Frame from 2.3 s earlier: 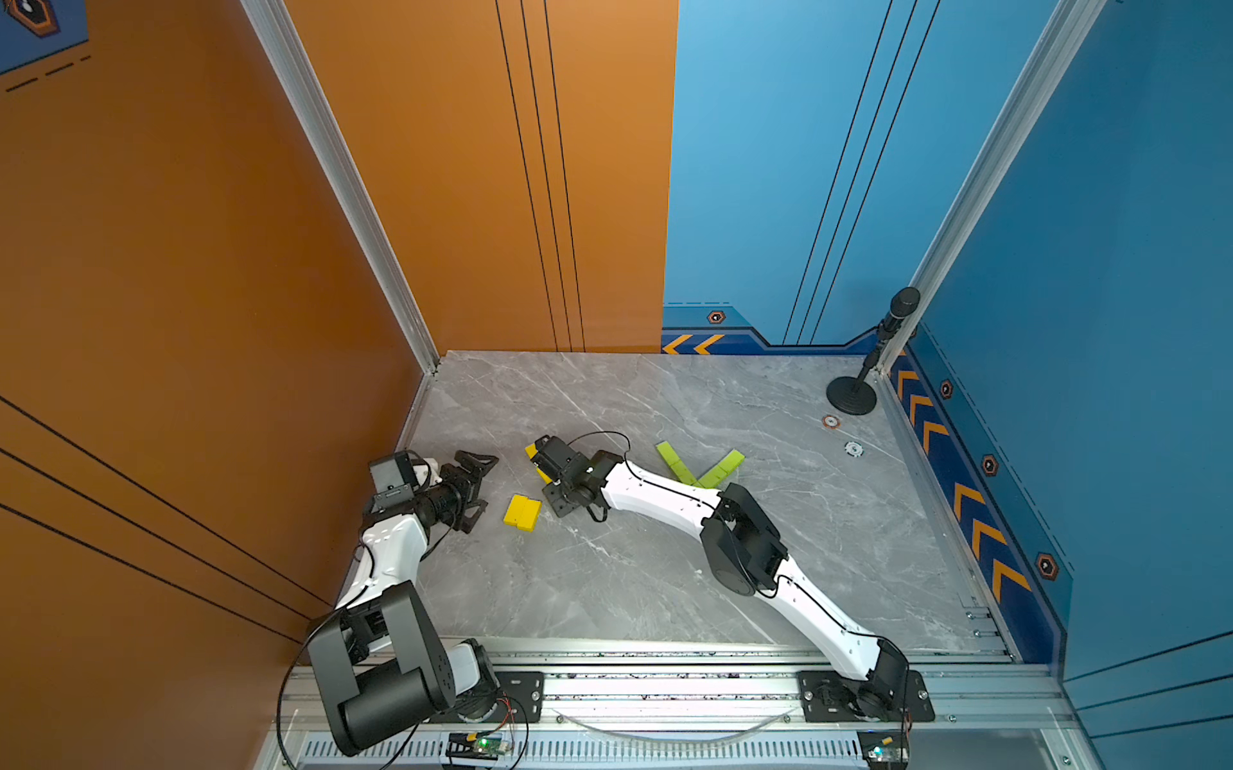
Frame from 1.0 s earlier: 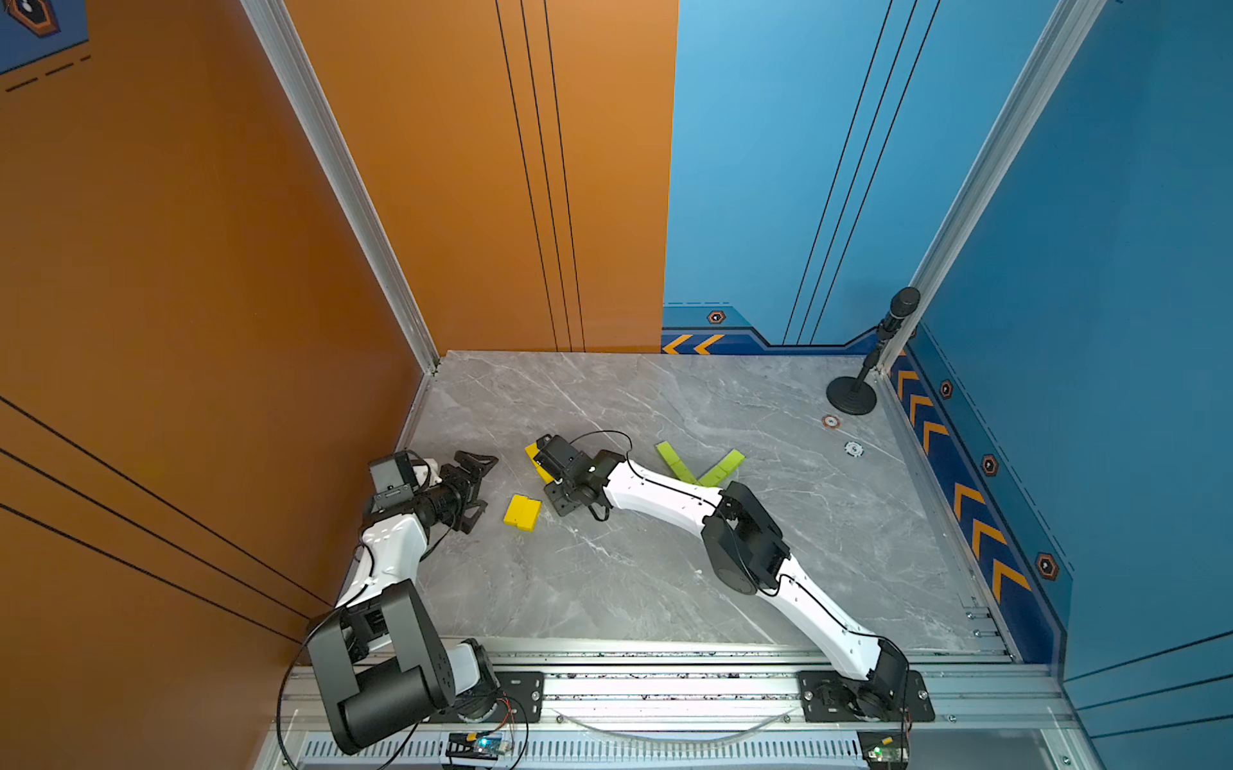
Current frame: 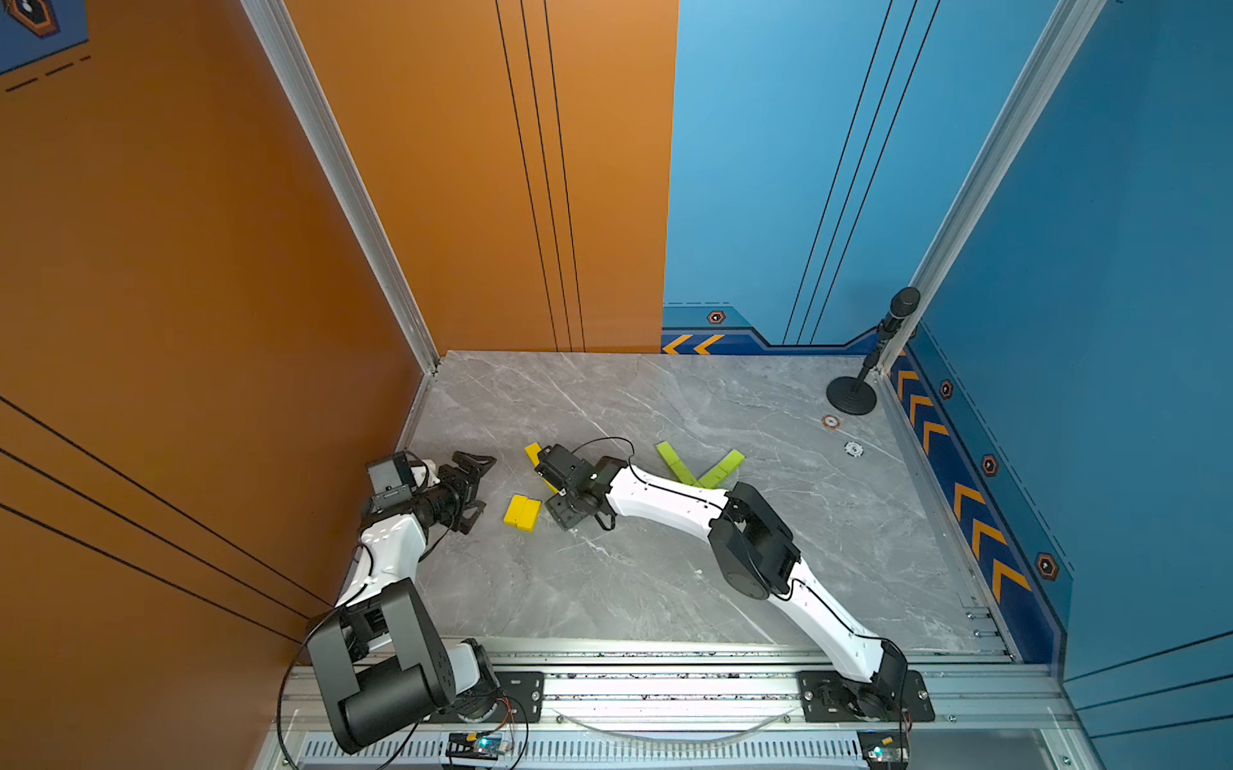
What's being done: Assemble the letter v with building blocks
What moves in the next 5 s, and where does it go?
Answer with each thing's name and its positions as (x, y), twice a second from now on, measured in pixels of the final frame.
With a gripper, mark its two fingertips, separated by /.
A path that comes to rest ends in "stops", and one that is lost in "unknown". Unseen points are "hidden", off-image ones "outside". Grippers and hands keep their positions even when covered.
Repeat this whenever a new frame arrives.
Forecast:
yellow block 3: (514, 510) (514, 510) (514, 510) (514, 510) (515, 510) (516, 510) (516, 510) (519, 513) (533, 526) stops
yellow block 4: (530, 514) (530, 514) (530, 514) (530, 514) (531, 515) (532, 516) (532, 516) (534, 518) (549, 526) stops
robot's left gripper: (484, 501)/(494, 460) (489, 517)/(504, 475) (491, 507)/(513, 468) (500, 493)/(521, 456) (511, 492)/(529, 455) (518, 502)/(538, 465) (505, 497)/(526, 459) (516, 498)/(538, 461) (528, 517)/(552, 481) (536, 521)/(559, 484) (513, 519)/(537, 481)
robot's right gripper: (558, 513)/(583, 493) (565, 514)/(601, 484) (594, 511)/(633, 482) (609, 510)/(649, 483) (608, 508)/(648, 481) (610, 510)/(651, 483) (612, 510)/(653, 485) (613, 512)/(654, 486) (615, 514)/(656, 488) stops

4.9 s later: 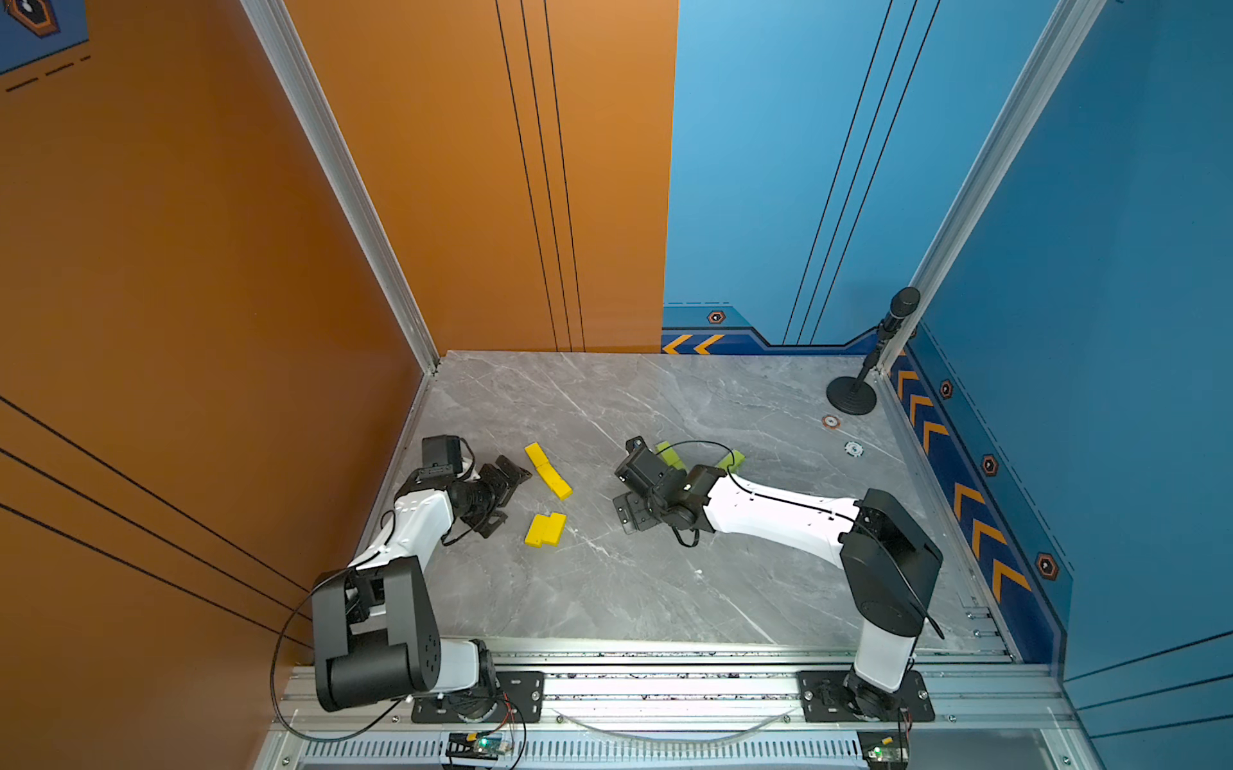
yellow block 3: (536, 529) (541, 531) (580, 535) stops
yellow block 4: (553, 527) (557, 529) (595, 529) (603, 529) stops
robot's left gripper: (507, 514)/(531, 475) (534, 527)/(561, 491) (571, 529)/(598, 494) (529, 490)/(542, 449) (515, 508)/(524, 465) (517, 511)/(527, 468) (521, 502)/(531, 460) (527, 490)/(539, 450) (536, 473)/(548, 435) stops
robot's right gripper: (624, 509)/(668, 490) (624, 509)/(667, 490) (643, 502)/(689, 489) (629, 503)/(671, 495) (604, 511)/(633, 506) (595, 508)/(622, 504) (591, 515)/(615, 511) (598, 520)/(621, 516) stops

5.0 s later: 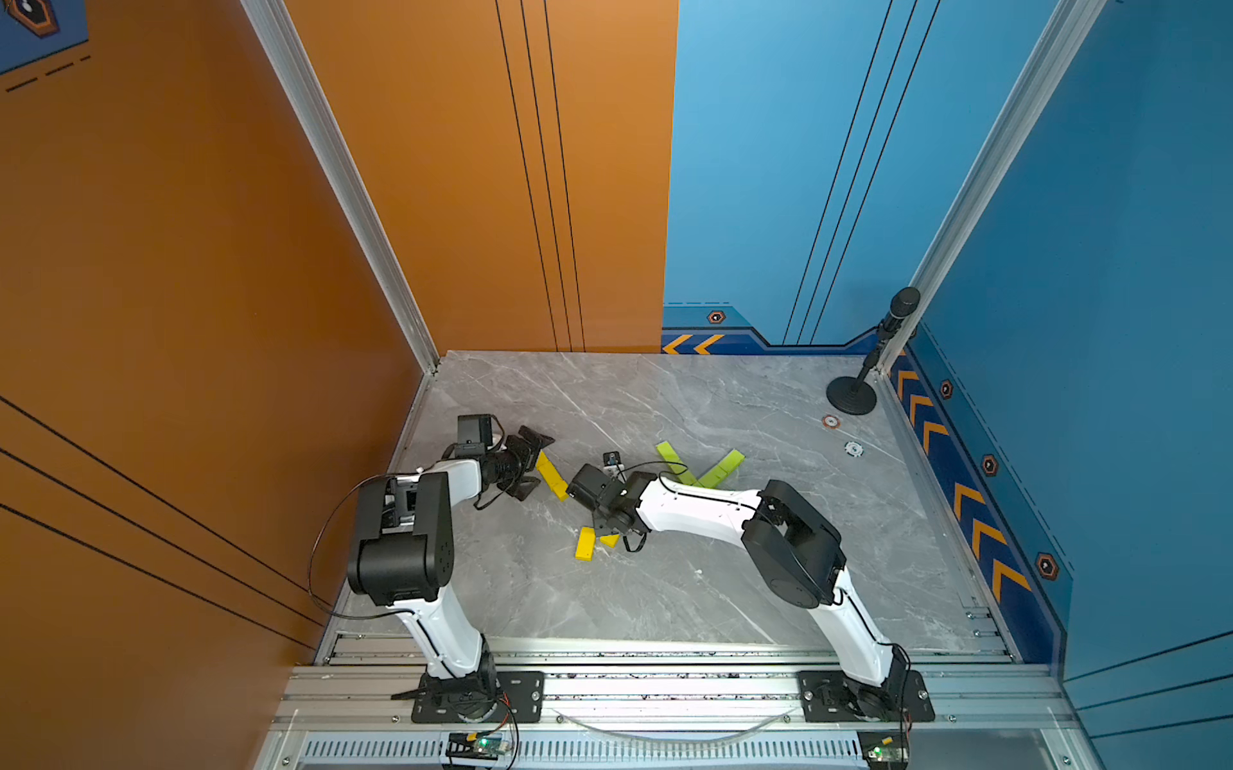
robot's right gripper: (606, 517)/(629, 513) (592, 490)/(628, 486) (571, 470)/(613, 468) (559, 463)/(600, 462) (565, 472)/(607, 466) (563, 471)/(605, 465) (562, 471)/(604, 464) (561, 470)/(603, 463) (560, 470)/(602, 463) (563, 465)/(604, 459) (579, 470)/(620, 464)

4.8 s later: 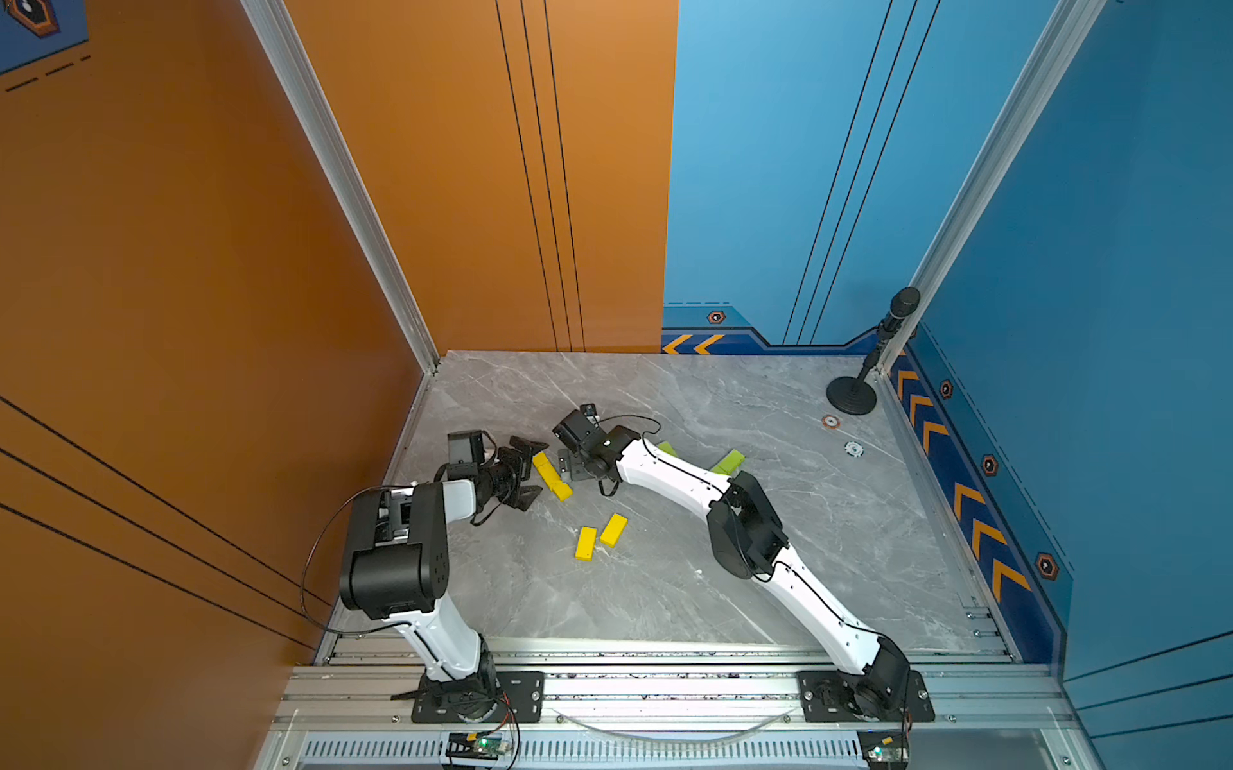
robot's left gripper: (542, 486)/(547, 446) (542, 493)/(548, 451) (544, 493)/(550, 452) (547, 495)/(553, 454) (551, 495)/(556, 454) (551, 495)/(556, 454) (552, 494)/(557, 453) (553, 494)/(558, 452) (547, 492)/(551, 451) (525, 485)/(538, 444) (518, 506)/(536, 465)
robot's right gripper: (570, 466)/(612, 460) (579, 473)/(621, 466) (571, 480)/(613, 471) (570, 481)/(612, 471) (570, 481)/(612, 471) (566, 482)/(608, 472) (568, 481)/(609, 471) (568, 479)/(610, 470) (573, 476)/(615, 467) (584, 468)/(629, 460) (606, 512)/(648, 504)

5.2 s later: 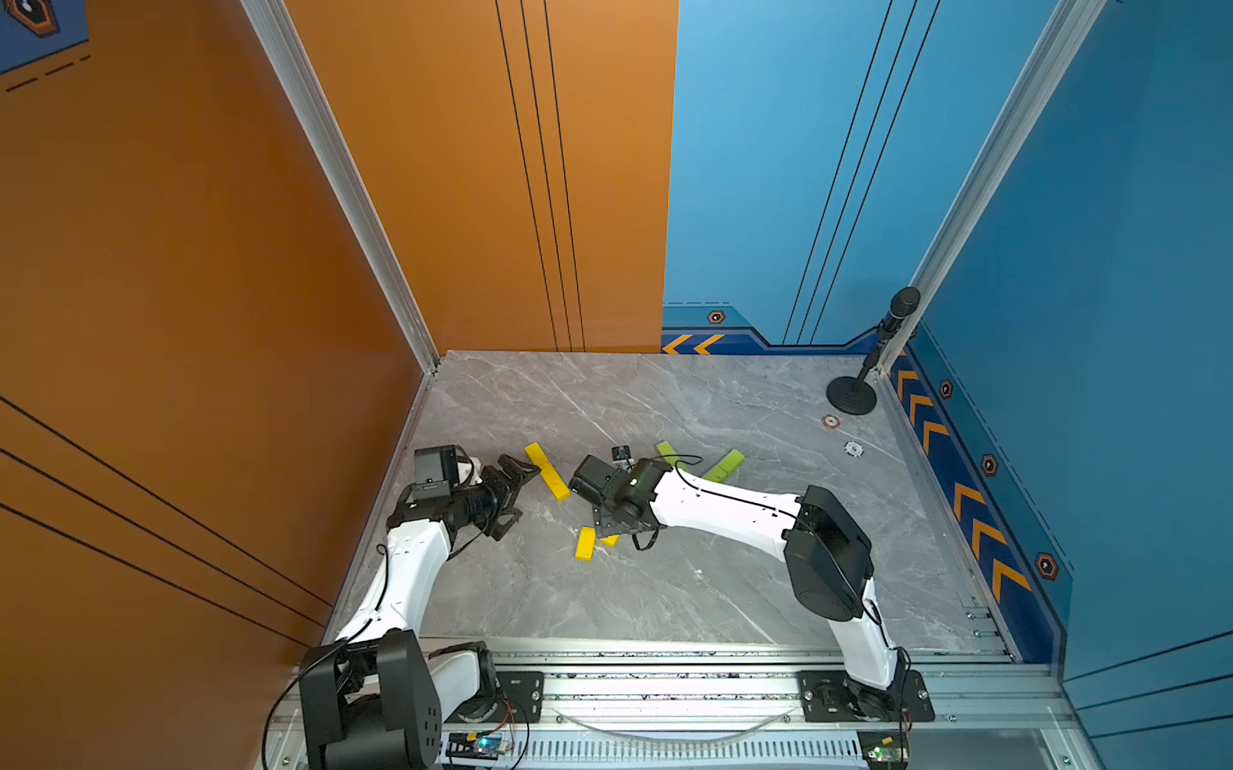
robot's right gripper: (608, 520)/(647, 515) (609, 531)/(646, 530) (600, 527)/(630, 530) (604, 528)/(617, 532) (602, 490)/(613, 495) (580, 470)/(590, 478) (572, 466)/(584, 477) (572, 465)/(584, 476) (576, 467)/(587, 475) (574, 465)/(588, 475) (581, 455)/(609, 467)

